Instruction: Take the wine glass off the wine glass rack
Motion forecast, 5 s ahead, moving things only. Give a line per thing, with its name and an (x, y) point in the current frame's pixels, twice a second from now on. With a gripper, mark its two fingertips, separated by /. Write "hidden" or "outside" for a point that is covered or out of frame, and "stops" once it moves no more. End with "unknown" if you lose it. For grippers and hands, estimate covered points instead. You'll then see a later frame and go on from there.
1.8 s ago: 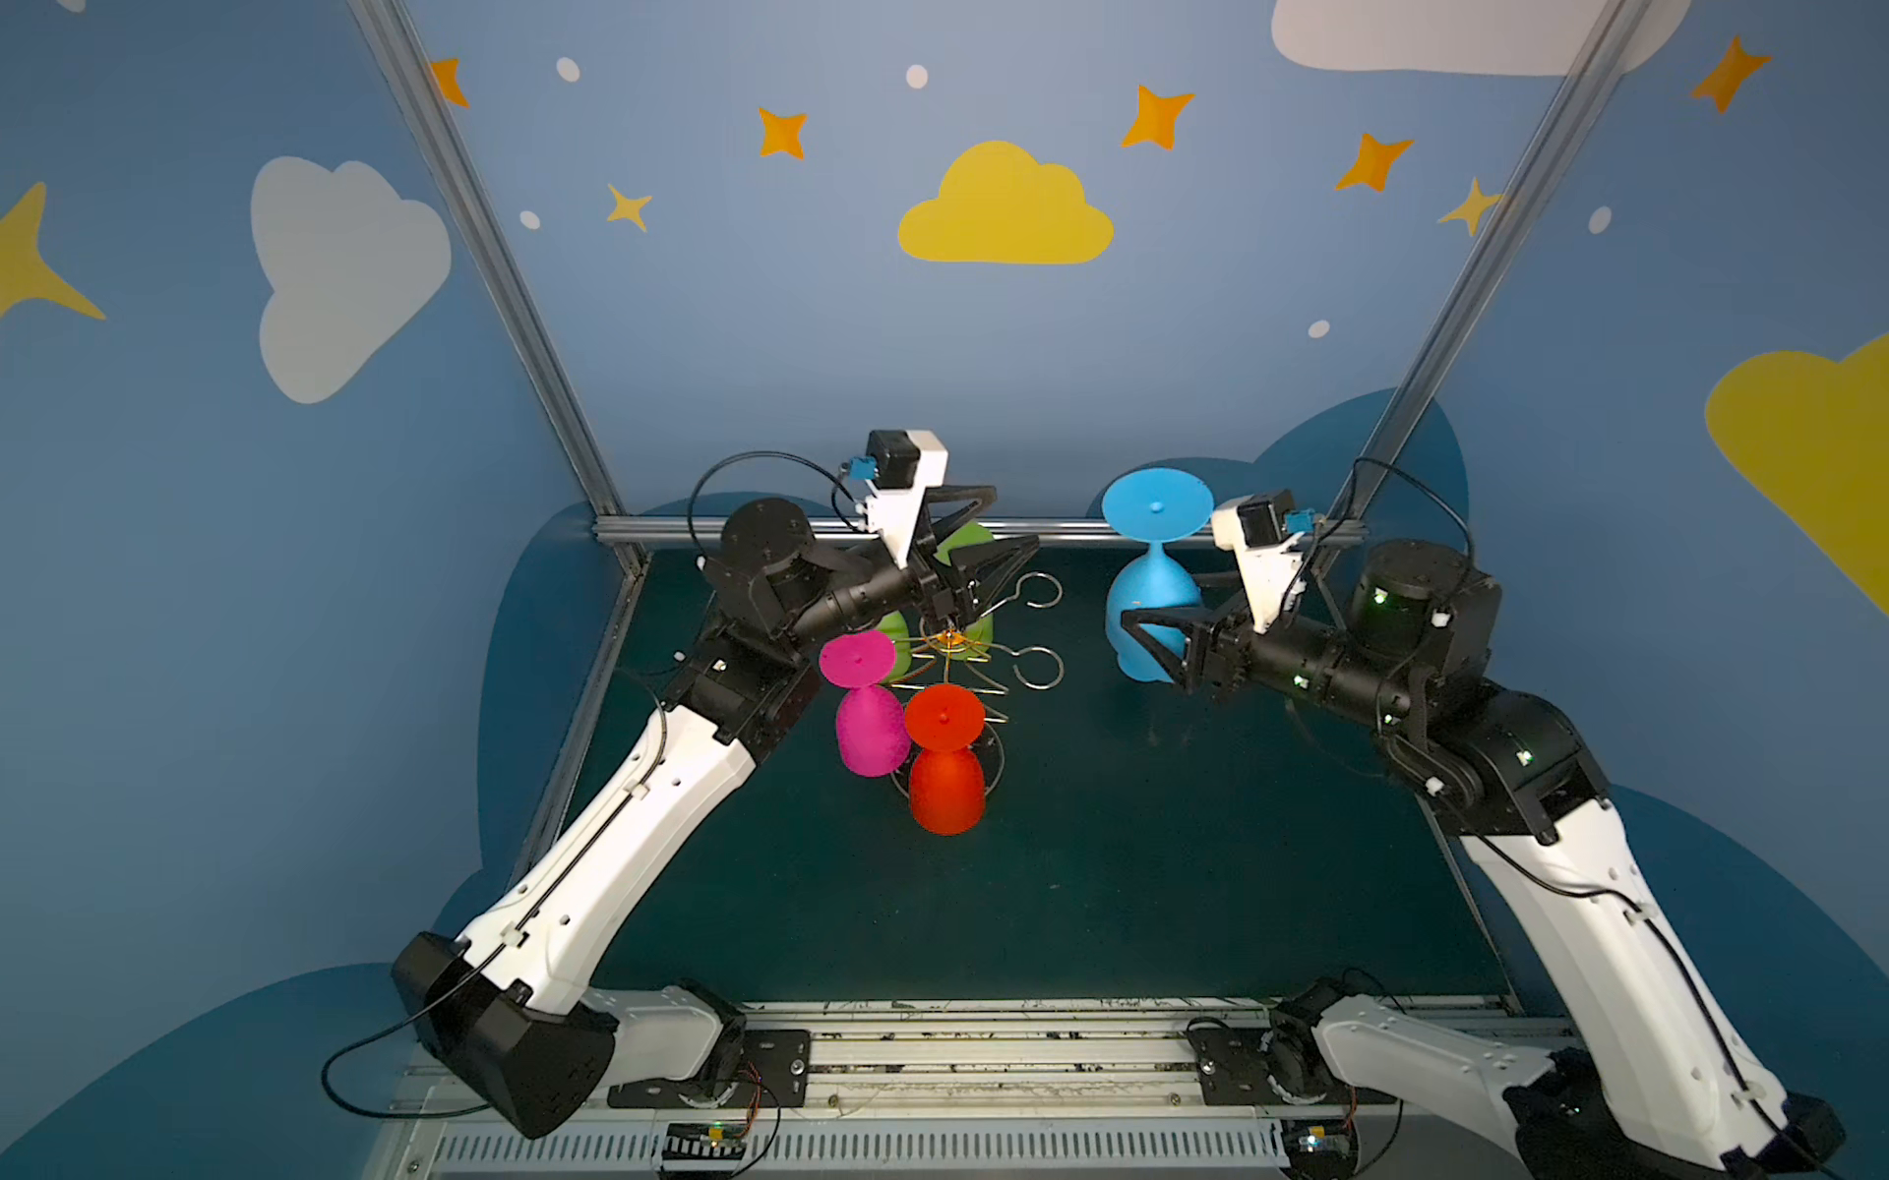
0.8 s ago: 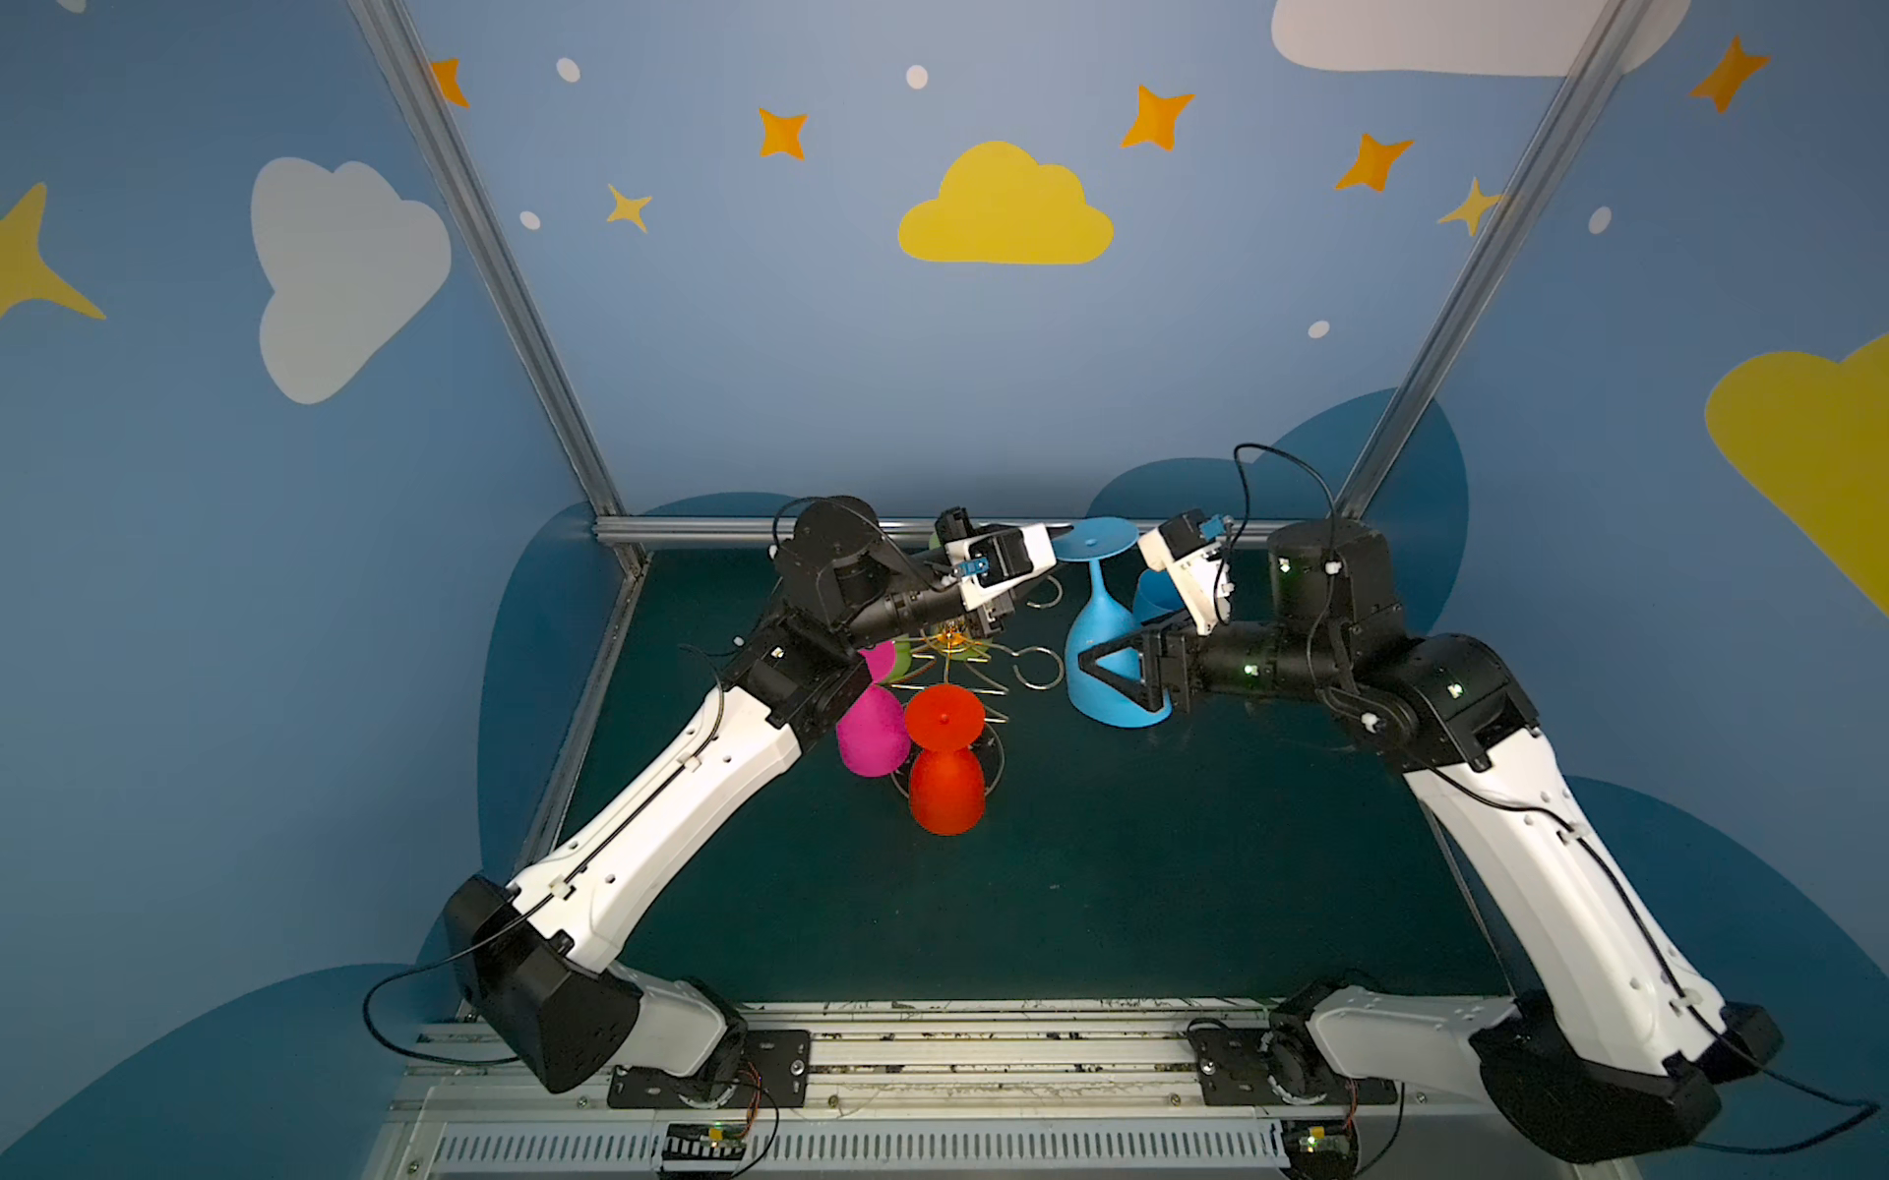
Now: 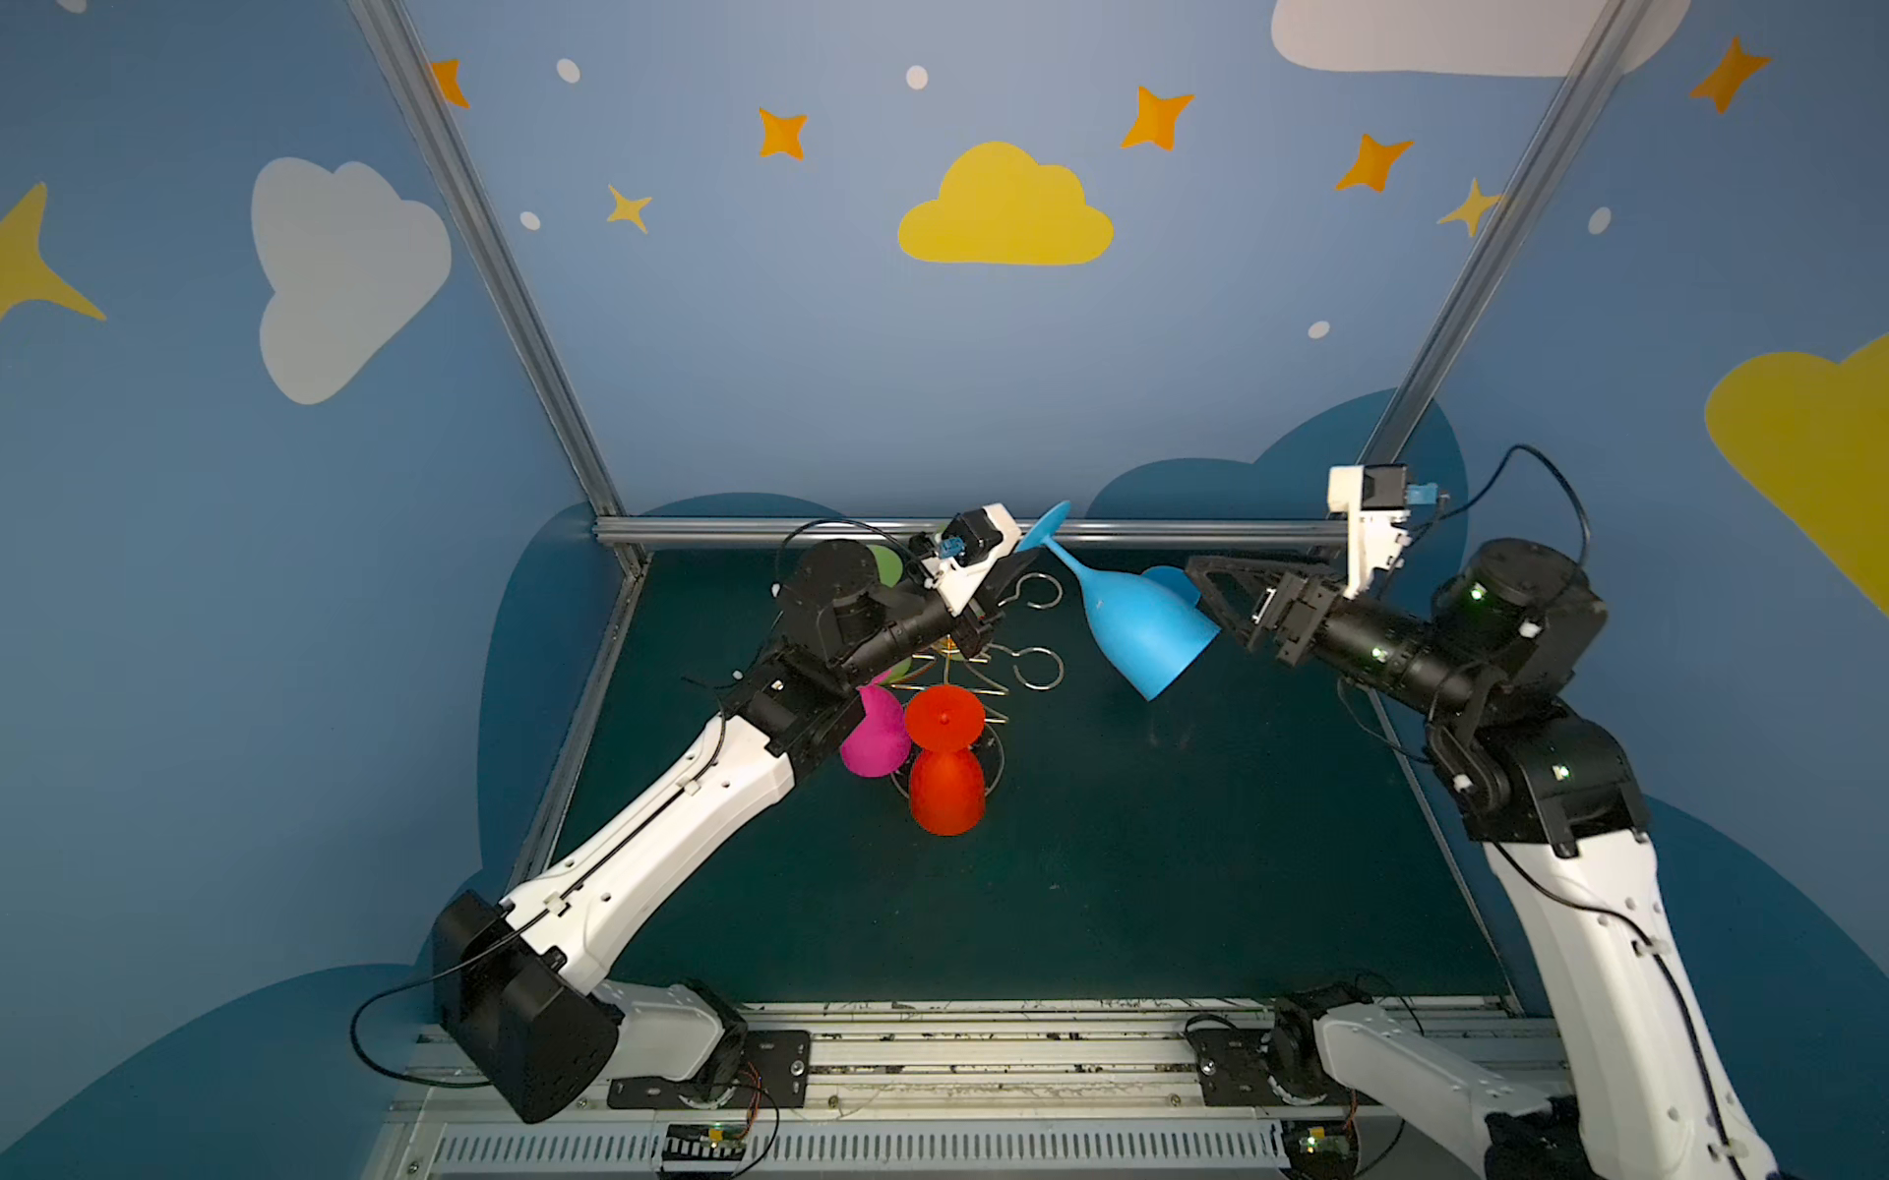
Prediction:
blue wine glass: (1130, 614) (1125, 581) (1129, 577) (1200, 588) (1242, 661) (1245, 696) (1246, 674) (1242, 647) (1244, 627) stops
robot's left gripper: (1033, 547)/(1034, 547) (1020, 539)/(1020, 539) (1023, 546)/(1023, 546) (963, 511)/(1022, 552) (804, 494)/(889, 523) (742, 544)/(831, 564) (692, 590)/(788, 606) (674, 597)/(772, 605) (701, 604)/(785, 604) (755, 654)/(823, 646) (752, 665)/(822, 657)
robot's right gripper: (1187, 566)/(1219, 559) (1210, 617)/(1235, 616) (1169, 595)/(1170, 595) (1235, 574)/(1236, 574) (1296, 690)/(1296, 690) (1291, 704)/(1291, 704) (1289, 680)/(1290, 680) (1278, 635)/(1279, 635) (1259, 612)/(1291, 619) (1277, 555)/(1318, 568) (1235, 631)/(1262, 645)

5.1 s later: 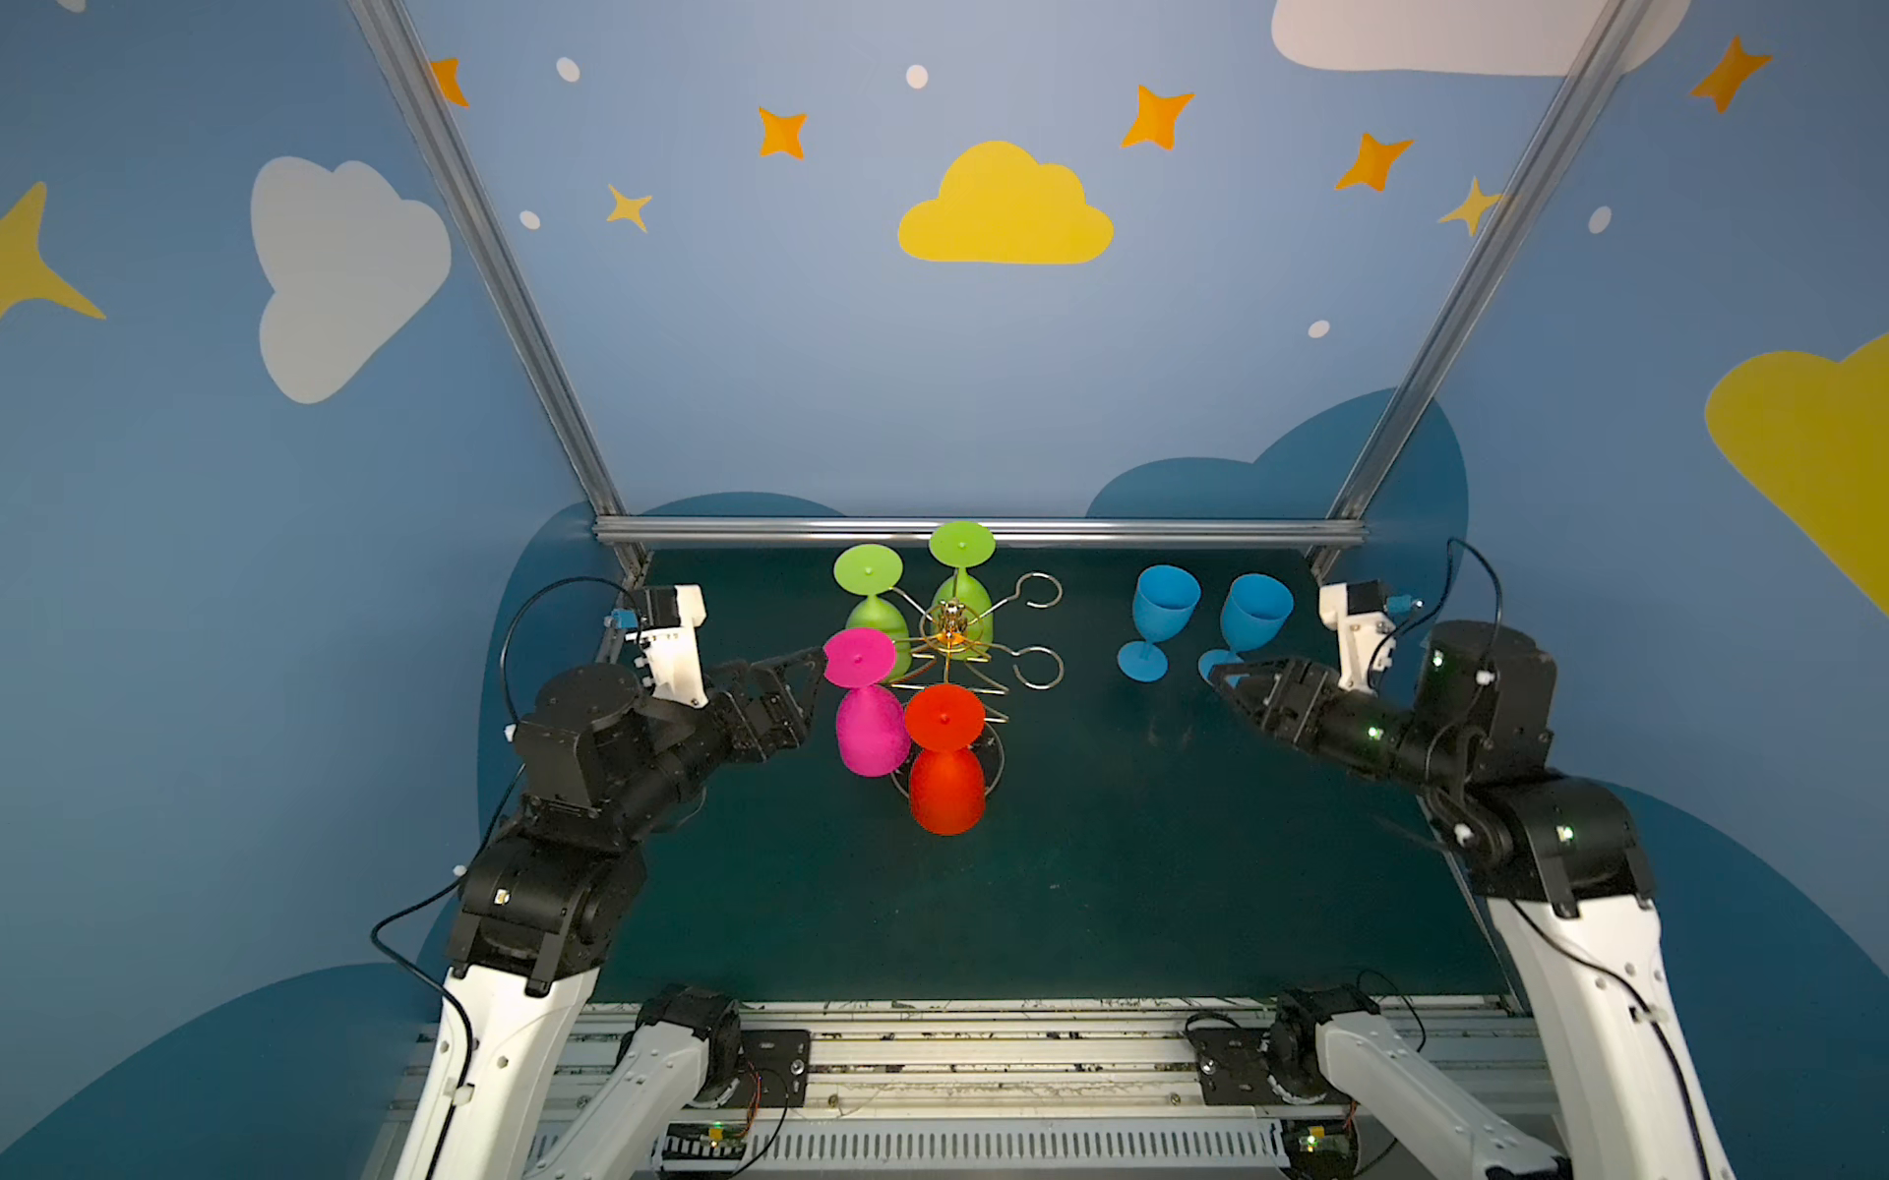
red wine glass: (944, 764) (944, 764) (944, 764) (944, 764) (948, 758) (955, 745) (959, 723) (953, 720) (944, 711) (936, 702) (930, 696)
robot's left gripper: (751, 664)/(821, 656) (733, 659)/(808, 651) (717, 672)/(795, 666) (711, 676)/(791, 673) stops
robot's right gripper: (1214, 670)/(1236, 683) (1096, 746)/(1113, 755) (988, 727)/(1006, 737) (960, 704)/(978, 715) (960, 711)/(966, 715) (962, 704)/(962, 705) (967, 686)/(967, 686) (963, 683)/(963, 683) (952, 674)/(952, 674) (939, 664)/(939, 664) (931, 666)/(931, 666)

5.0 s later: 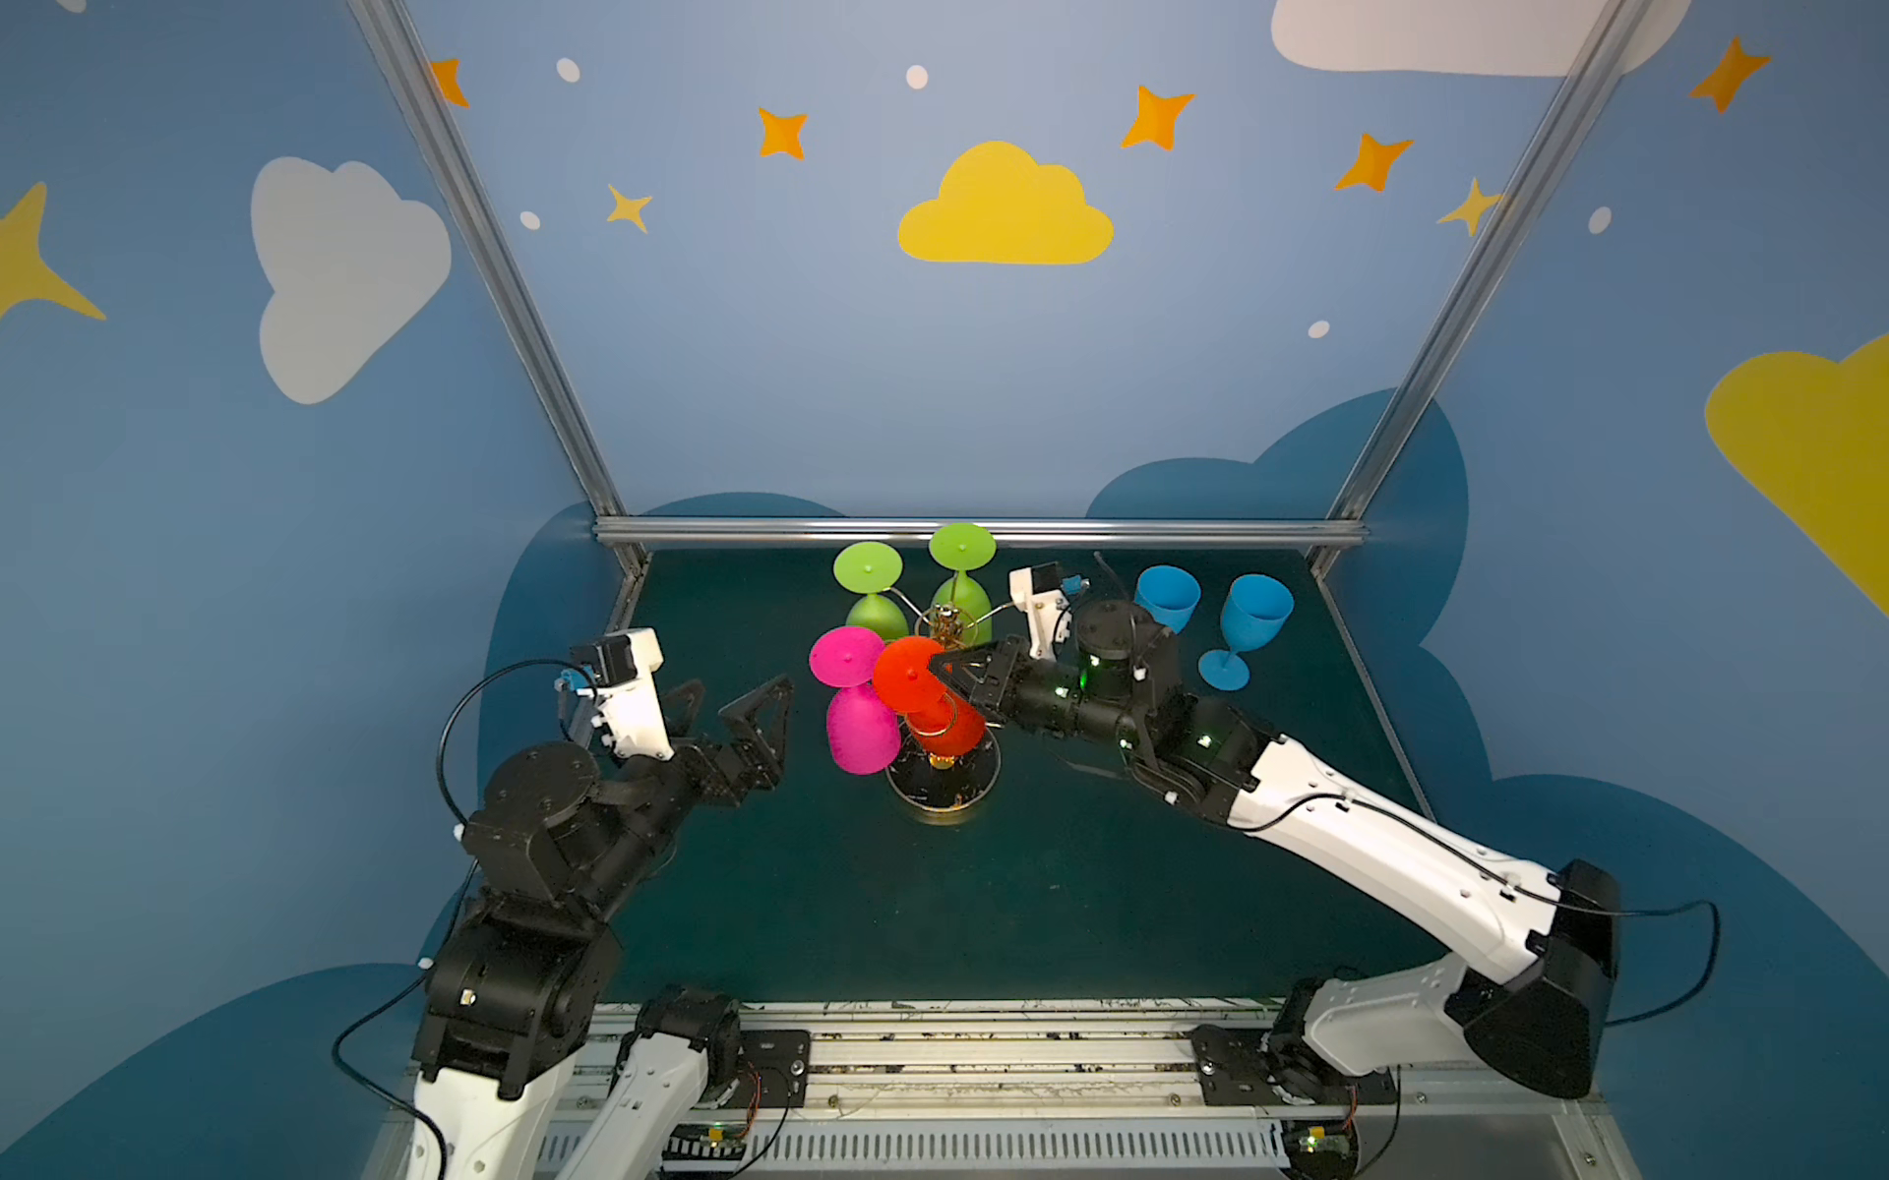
red wine glass: (930, 696) (921, 728) (955, 759) (1040, 762) (1139, 668) (1082, 613) (1030, 609) (1006, 595) (1006, 566) (1007, 540) (1012, 540)
robot's left gripper: (706, 683)/(787, 682) (705, 684)/(787, 683) (703, 684)/(784, 680) (730, 653)/(801, 648) (858, 602)/(888, 615) (934, 593)/(944, 609) (978, 593)/(986, 608) (999, 607)/(1001, 610) (997, 581)/(997, 581) (996, 538)/(996, 537) (999, 527)/(999, 527)
robot's right gripper: (931, 666)/(931, 666) (911, 694)/(911, 694) (921, 728)/(921, 728) (1061, 749)/(1061, 749) (1165, 645)/(1165, 645) (1100, 593)/(1100, 593) (1041, 591)/(1041, 591) (1025, 575)/(1025, 575) (1047, 572)/(1063, 561) (1096, 604)/(1147, 545) (1020, 586)/(1065, 513)

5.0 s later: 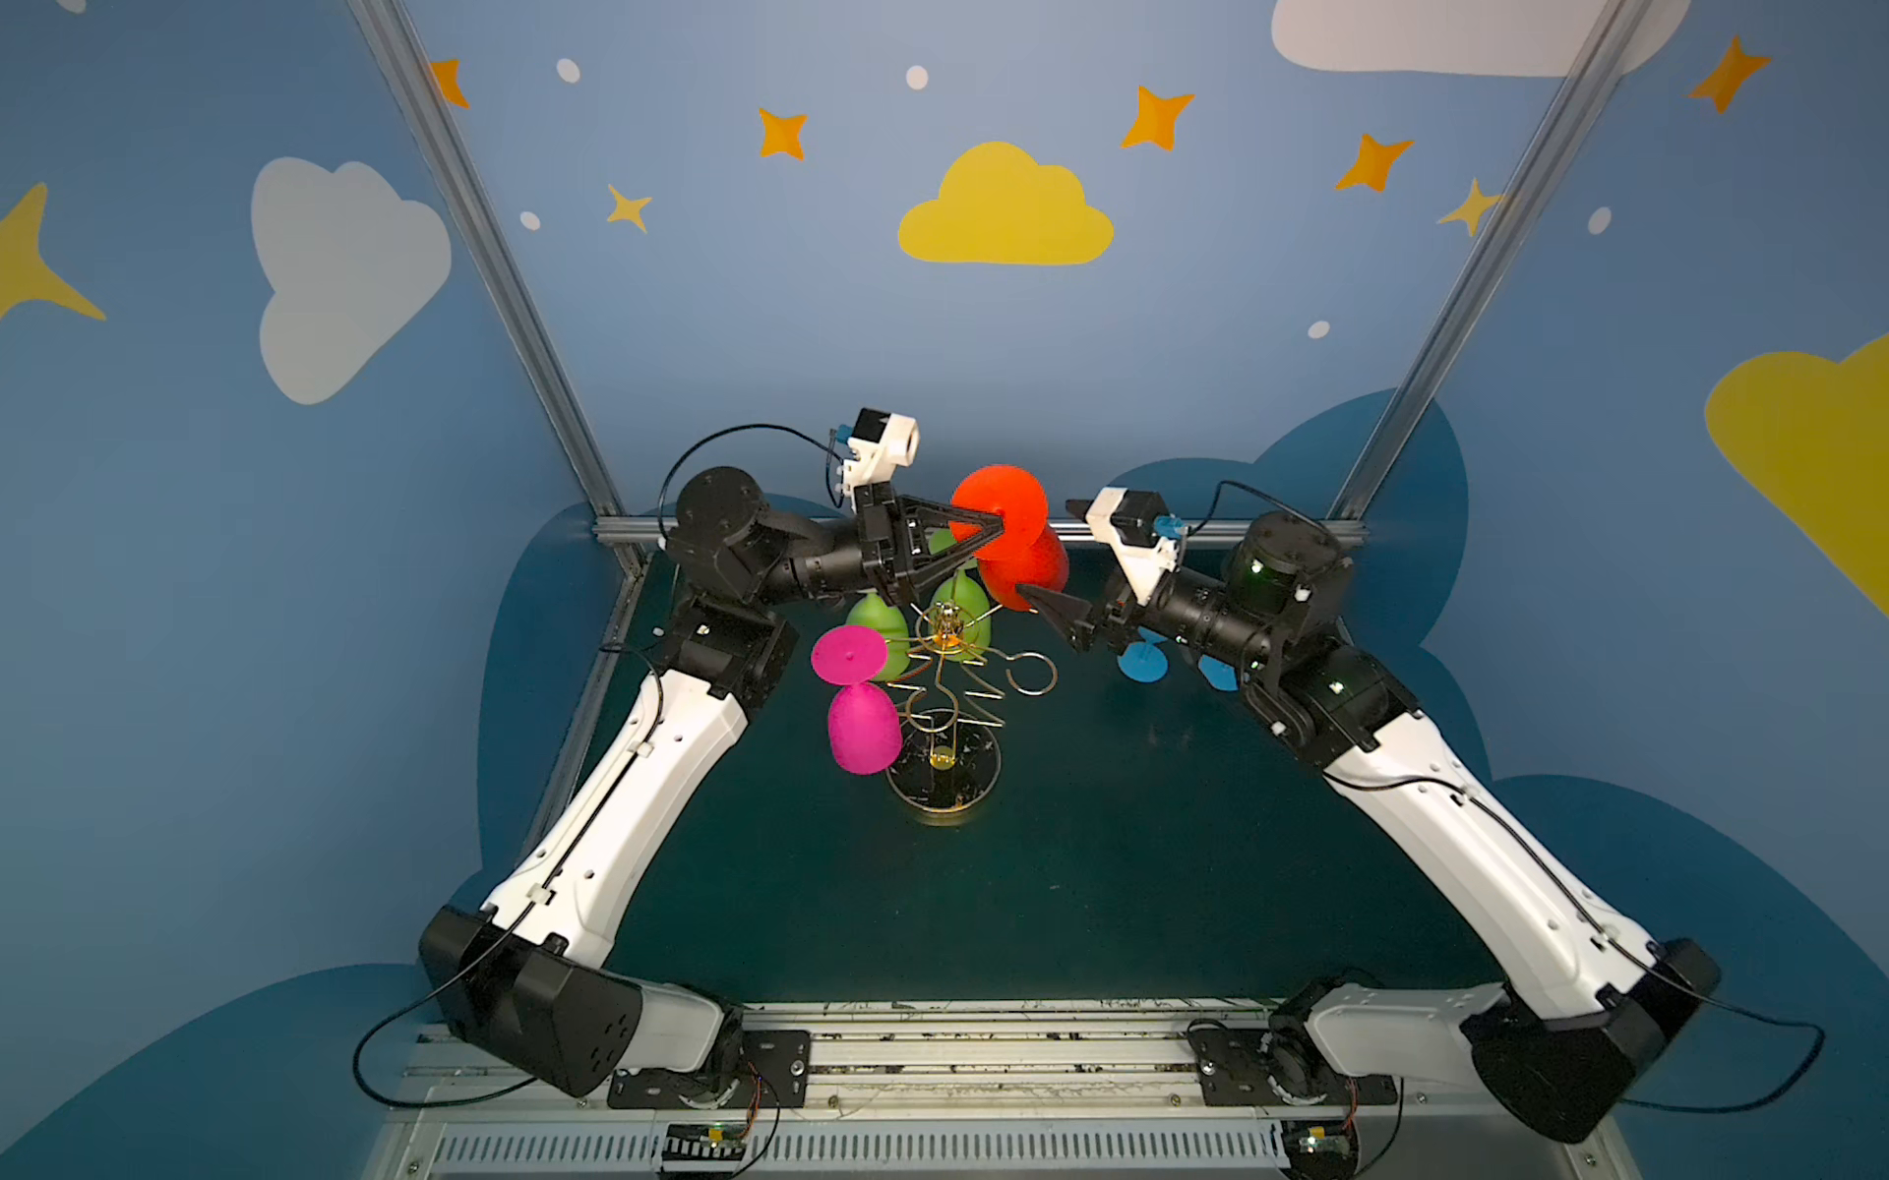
red wine glass: (1012, 540) (1018, 529) (1060, 535) (1104, 556) (1060, 607) (1030, 628) (1029, 636) (1031, 621) (1020, 600) (1016, 587) (1052, 577)
robot's left gripper: (999, 527)/(999, 527) (999, 522)/(999, 522) (990, 526)/(988, 500) (922, 515)/(962, 554) (950, 491)/(987, 547) (969, 508)/(992, 550) (974, 535)/(974, 536) (951, 544)/(952, 544) (920, 555)/(920, 555) stops
robot's right gripper: (1020, 586)/(1066, 513) (992, 579)/(1027, 518) (1015, 574)/(1048, 530) (1089, 597)/(1126, 563) (1041, 646)/(1072, 621) (1001, 666)/(1029, 642) (1002, 667)/(1031, 647) (1032, 625)/(1064, 601) (1142, 584)/(1169, 560) (1090, 599)/(1109, 588) (1066, 589)/(1066, 589)

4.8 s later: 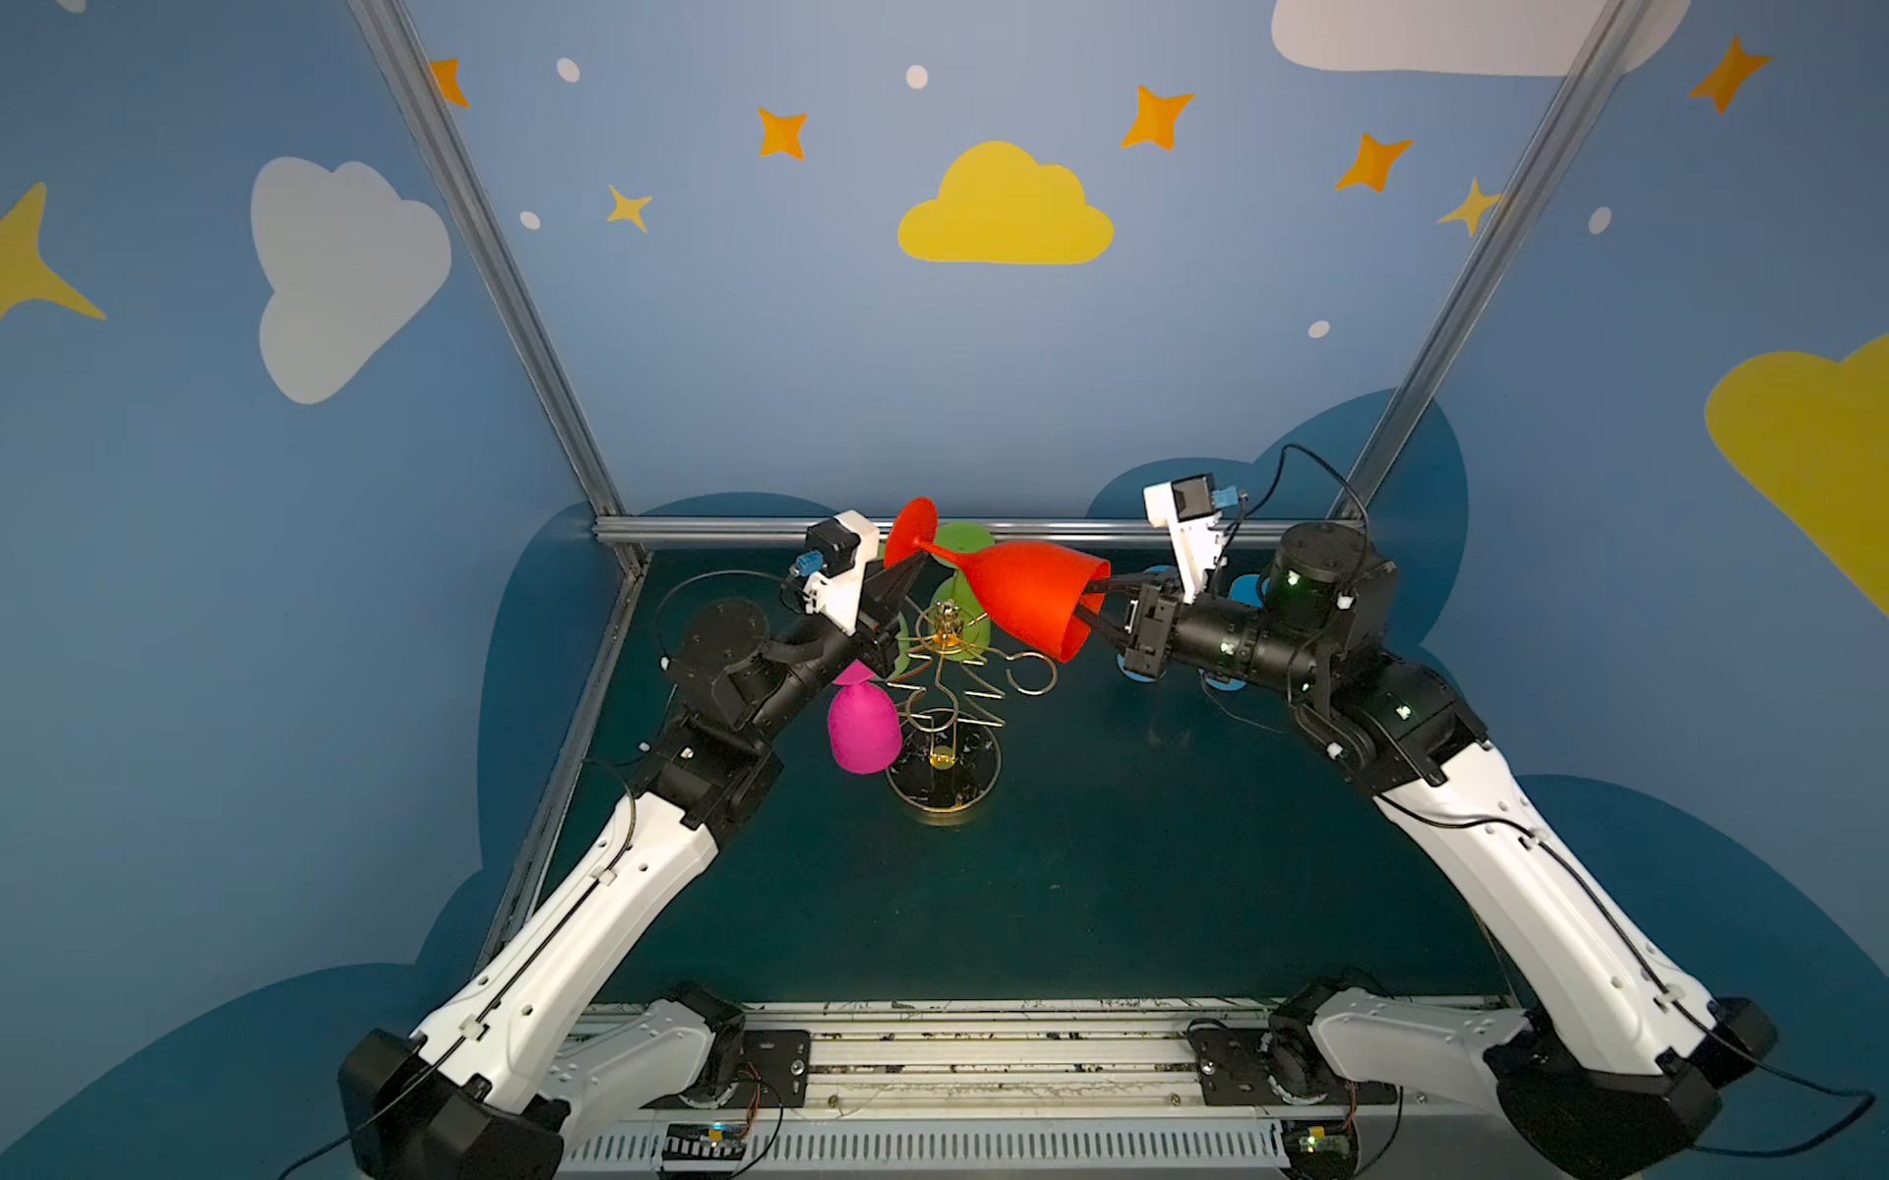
red wine glass: (1018, 587) (1120, 558) (1171, 600) (1156, 665) (1118, 662) stops
robot's left gripper: (920, 555)/(920, 555) (876, 542)/(936, 580) (766, 542)/(850, 561) (678, 608)/(755, 589) (676, 648)/(745, 620) (681, 657)/(747, 629) (681, 659)/(747, 631) (681, 661)/(747, 633) (699, 674)/(761, 643) (770, 664)/(804, 638) (808, 672)/(830, 652)
robot's right gripper: (1064, 592)/(1065, 592) (1113, 564)/(1114, 564) (1281, 605)/(1281, 605) (1195, 661)/(1195, 661) (1149, 653)/(1149, 653) (1136, 646)/(1136, 646) (1128, 651)/(1131, 650) (1113, 652)/(1129, 648) (1122, 619)/(1151, 614) (1155, 595)/(1195, 596) (1174, 549)/(1214, 551)

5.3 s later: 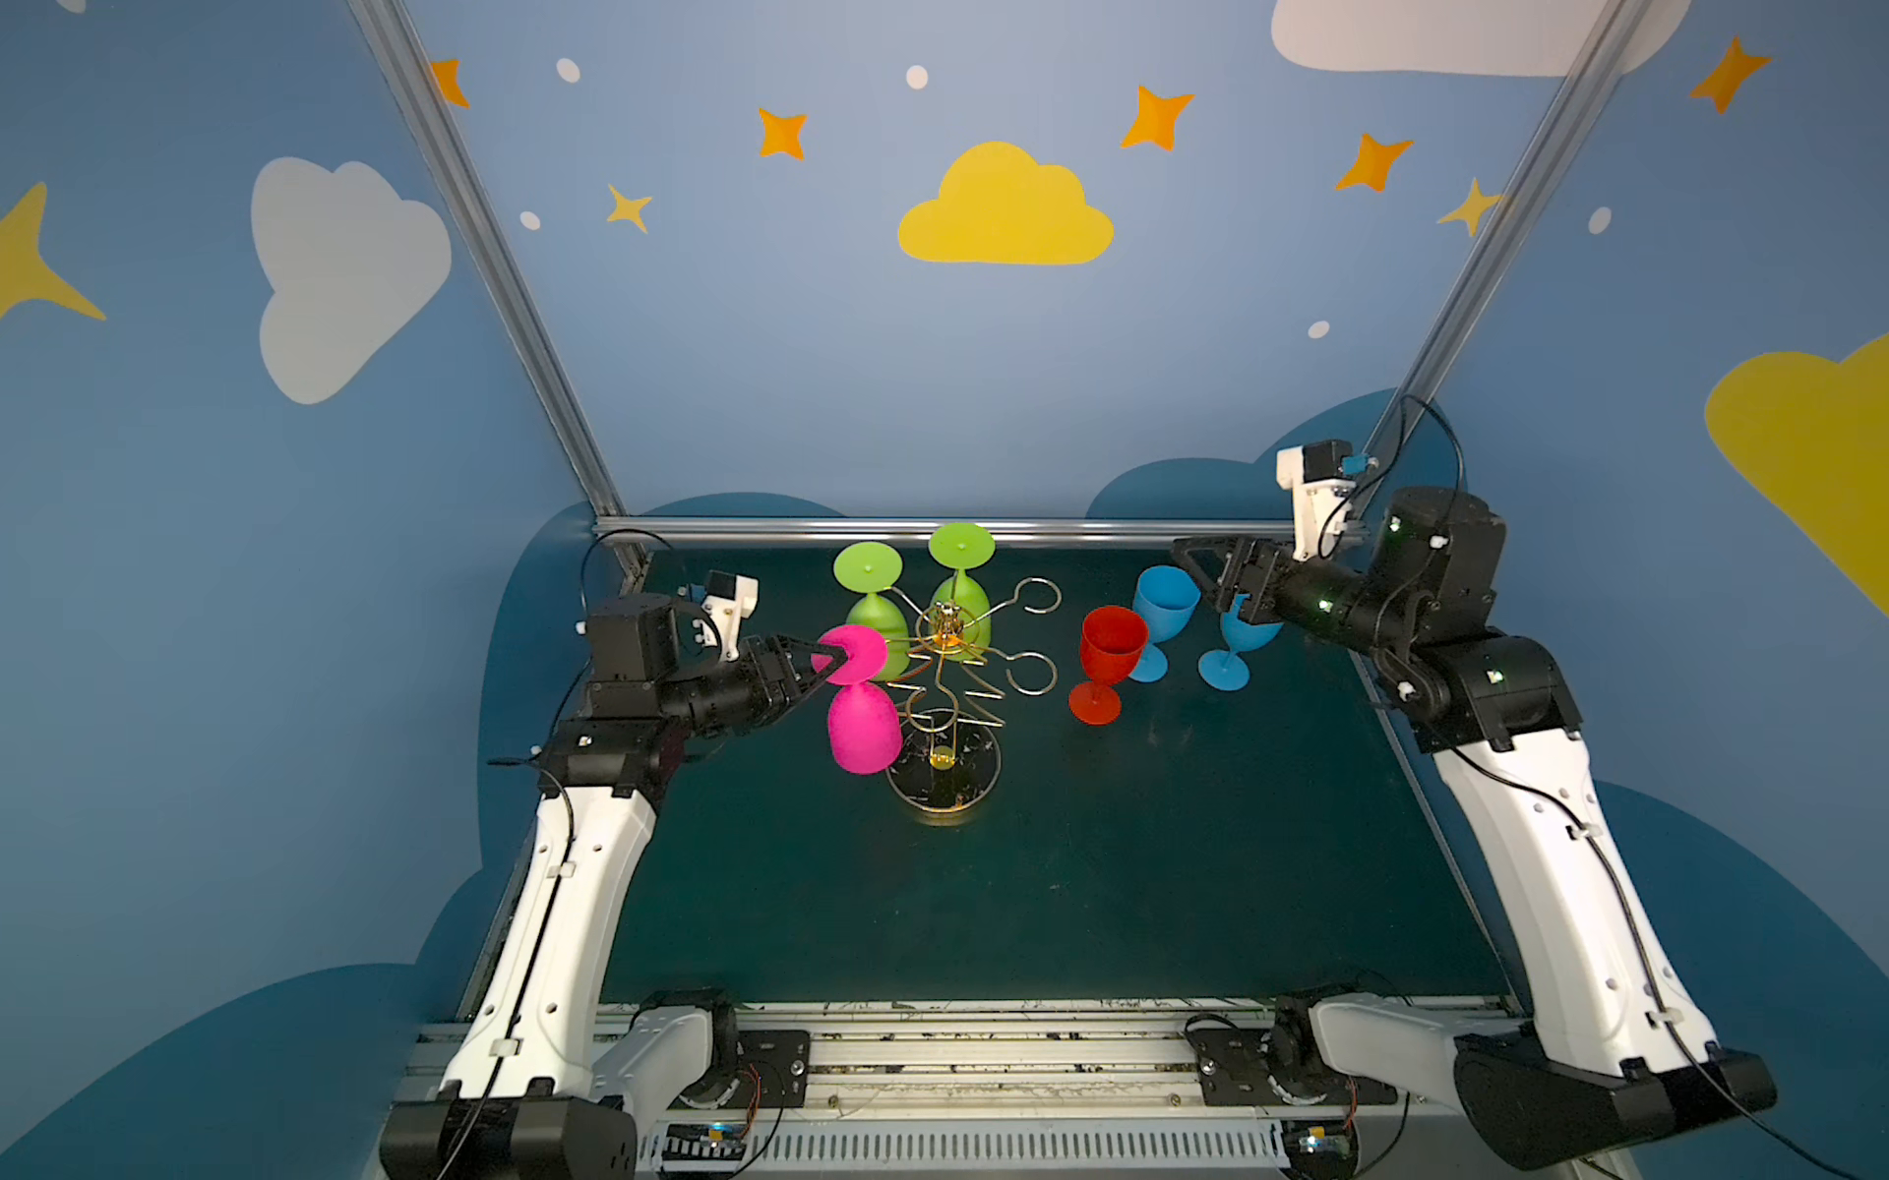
pink wine glass: (859, 702) (859, 699) (836, 676) (842, 662) (859, 654) (865, 647) (856, 632) (792, 584) (746, 511) (856, 467) (962, 499)
robot's left gripper: (827, 671)/(843, 656) (834, 661)/(838, 657) (832, 649)/(832, 648) (831, 635)/(831, 635) (853, 625)/(853, 625) (864, 620)/(865, 620) (862, 610)/(862, 610) (819, 589)/(819, 589) (701, 467)/(701, 467) (822, 439)/(822, 439) (928, 466)/(928, 466)
robot's right gripper: (1176, 546)/(1215, 547) (1182, 546)/(1221, 546) (1186, 548)/(1225, 549) (1198, 547)/(1236, 548) (1199, 549)/(1239, 552) (1205, 548)/(1245, 550) (1216, 547)/(1257, 550) (1220, 552)/(1261, 554) (1214, 546)/(1254, 539) (1089, 551)/(1127, 504) (1010, 559)/(1047, 483)

